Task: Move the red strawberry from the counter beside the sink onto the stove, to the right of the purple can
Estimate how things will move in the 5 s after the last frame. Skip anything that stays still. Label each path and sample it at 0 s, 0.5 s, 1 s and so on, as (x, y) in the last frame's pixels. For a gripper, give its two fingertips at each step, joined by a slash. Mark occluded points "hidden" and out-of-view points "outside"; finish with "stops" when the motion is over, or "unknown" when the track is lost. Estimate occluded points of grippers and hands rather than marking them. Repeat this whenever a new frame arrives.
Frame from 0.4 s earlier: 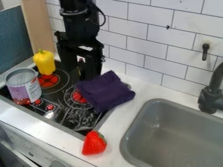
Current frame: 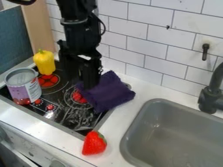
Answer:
red strawberry: (94, 143) (94, 143) (94, 143) (94, 143) (94, 143) (94, 143) (94, 143) (95, 135) (86, 106) (75, 101) (66, 103)
black robot gripper: (70, 79)/(90, 89) (74, 96)/(93, 107) (77, 112)/(95, 125) (80, 126)/(97, 141) (80, 132)/(96, 148) (80, 139)/(95, 155) (79, 142)/(94, 159) (82, 136)/(96, 148) (73, 107)/(89, 117) (61, 104)/(78, 111) (50, 105)/(69, 113)

